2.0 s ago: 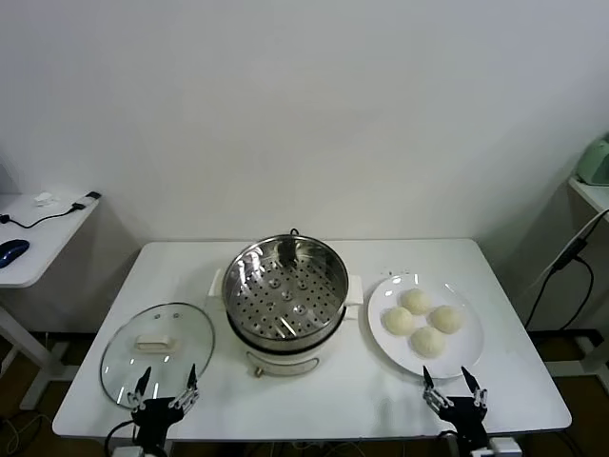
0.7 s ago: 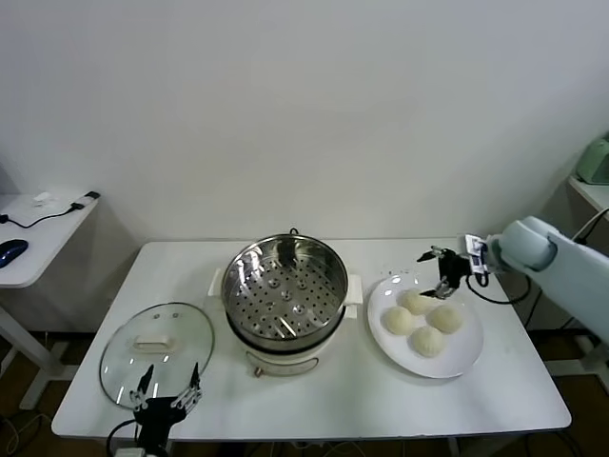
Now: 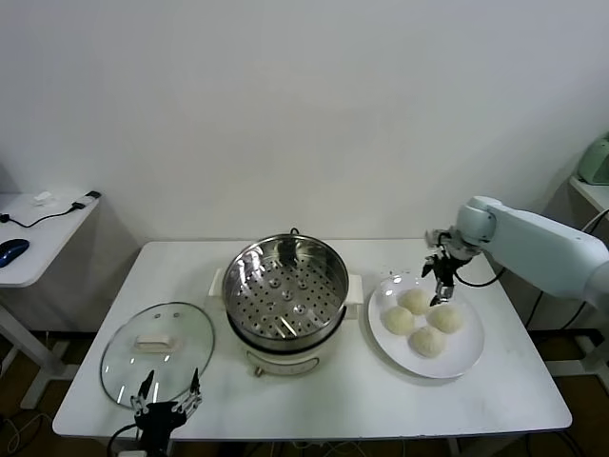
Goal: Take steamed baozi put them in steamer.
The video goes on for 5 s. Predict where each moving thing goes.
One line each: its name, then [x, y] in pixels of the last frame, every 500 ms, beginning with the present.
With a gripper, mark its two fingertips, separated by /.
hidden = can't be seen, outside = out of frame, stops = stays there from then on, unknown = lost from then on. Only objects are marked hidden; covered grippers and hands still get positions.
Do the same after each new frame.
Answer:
white baozi: [416, 302] [416, 302] [415, 300] [371, 281] [316, 257] [296, 262] [292, 268] stops
robot's right gripper: [424, 281]/[431, 310] [416, 285]/[421, 313] [418, 287]/[421, 307] [376, 219]/[386, 240] [295, 243]/[319, 257] [284, 259]/[309, 265] [279, 264]/[305, 270] [283, 250]/[317, 260] [376, 229]/[401, 257] [413, 281]/[425, 314] [404, 302]/[411, 333]

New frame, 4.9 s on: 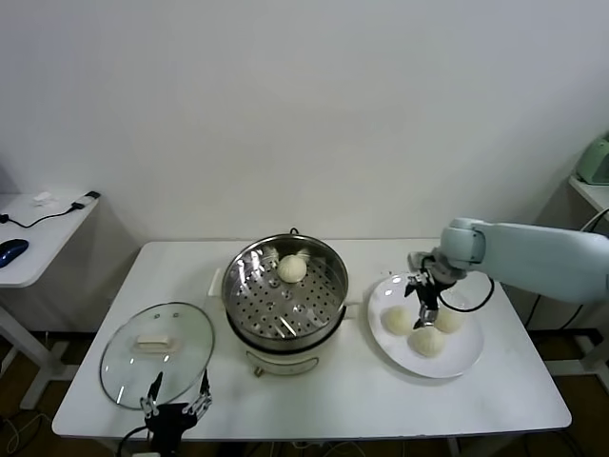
white baozi: [399, 321] [399, 321] [395, 284] [356, 256] [291, 255] [271, 274] [254, 290] stops
robot's left gripper: [162, 373]/[205, 369] [162, 373]/[206, 370] [168, 372]/[211, 370] [172, 364]/[216, 362] [170, 362]/[214, 360] [170, 364]/[214, 362] [170, 363]/[214, 362] [172, 363]/[216, 361] [170, 364]/[213, 362] stops
robot's right gripper: [407, 300]/[414, 331] [401, 308]/[405, 332] [404, 288]/[407, 309] [348, 224]/[351, 248] [278, 258]/[281, 281] [260, 277]/[261, 300] [266, 266]/[270, 300] [367, 248]/[377, 282] [426, 297]/[437, 332] [429, 320]/[437, 354] [428, 328]/[434, 356]

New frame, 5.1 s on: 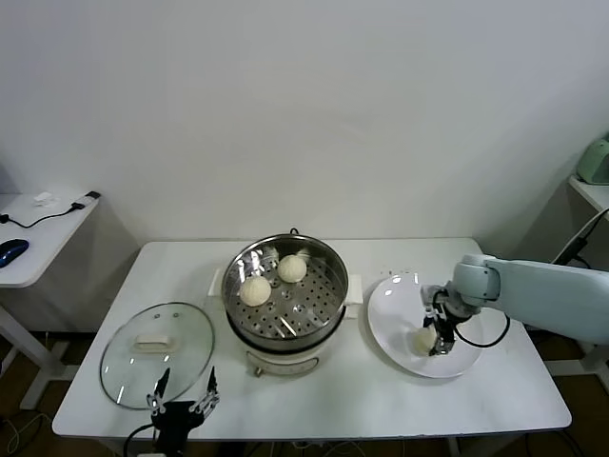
white baozi: [428, 341] [406, 282] [356, 264] [300, 307] [281, 320] stops
white baozi: hidden [446, 319] [446, 319] [446, 319] [446, 319] [446, 319] [446, 319] [446, 319] [446, 319] [444, 317] [425, 277]
robot's left gripper: [169, 369]/[213, 367] [171, 366]/[215, 364] [174, 365]/[218, 363] [172, 369]/[216, 366] [170, 369]/[214, 366] [171, 367]/[215, 364] [169, 363]/[213, 361] [169, 371]/[214, 369] [171, 376]/[215, 374] [172, 376]/[216, 374] [179, 374]/[223, 374]
robot's right gripper: [428, 328]/[434, 356] [413, 275]/[422, 301] [316, 248]/[341, 269] [281, 305]/[312, 312] [264, 320]/[299, 324] [272, 292]/[311, 302] [401, 239]/[427, 268] [452, 282]/[464, 314] [453, 302]/[461, 334] [448, 308]/[452, 330] [433, 270]/[436, 292]

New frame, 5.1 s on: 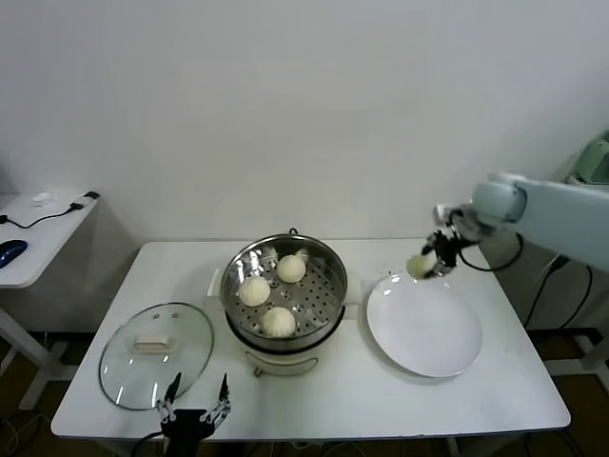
white baozi: [421, 267] [349, 256] [320, 287] [318, 294] stops
robot's left gripper: [180, 373]/[225, 374] [184, 369]/[229, 370] [183, 371]/[227, 371] [182, 371]/[226, 371] [180, 367]/[225, 366] [173, 355]/[218, 354] [168, 341]/[212, 341] [146, 332]/[191, 333] [133, 323]/[166, 337] [128, 334]/[147, 352] [134, 323]/[149, 341]
robot's right gripper: [419, 254]/[422, 276] [341, 248]/[344, 273] [326, 279]/[329, 303] [320, 278]/[324, 310] [314, 243]/[314, 277] [353, 172]/[333, 200] [414, 195]/[382, 210] [458, 313]/[424, 315] [467, 338]/[430, 336] [470, 340]/[432, 337] [472, 341]/[434, 338]

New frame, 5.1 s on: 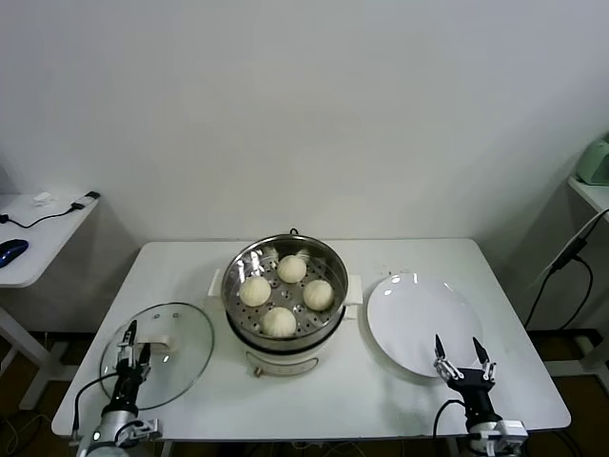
glass lid with white handle: [157, 355] [157, 355] [155, 355] [130, 340] [179, 318] [228, 297] [269, 285] [286, 288] stops
robot's left gripper: [135, 321]/[149, 340] [139, 329]/[146, 339] [143, 334]/[144, 335] [120, 318]/[122, 320] [112, 276]/[114, 278] [190, 255]/[192, 257] [252, 253]/[253, 255] [275, 256]/[276, 258] [277, 257]/[278, 259] [276, 258]/[277, 261] [273, 254]/[279, 273]
robot's right gripper: [472, 341]/[434, 338] [472, 341]/[434, 338] [470, 341]/[432, 339] [471, 339]/[433, 337] [467, 337]/[428, 337] [468, 341]/[429, 341] [471, 346]/[431, 345] [475, 350]/[435, 347] [477, 353]/[437, 351] [476, 352]/[436, 349] [468, 349]/[429, 347]

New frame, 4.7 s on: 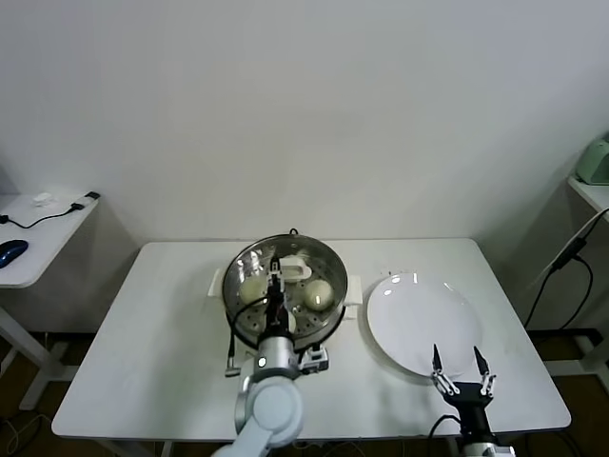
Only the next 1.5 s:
robot's left gripper: [276, 256]/[278, 265] [268, 249]/[281, 274] [199, 259]/[240, 276] [144, 299]/[185, 302]
robot's right gripper: [474, 350]/[434, 348] [464, 351]/[425, 348] [462, 346]/[423, 343] [462, 344]/[424, 342]

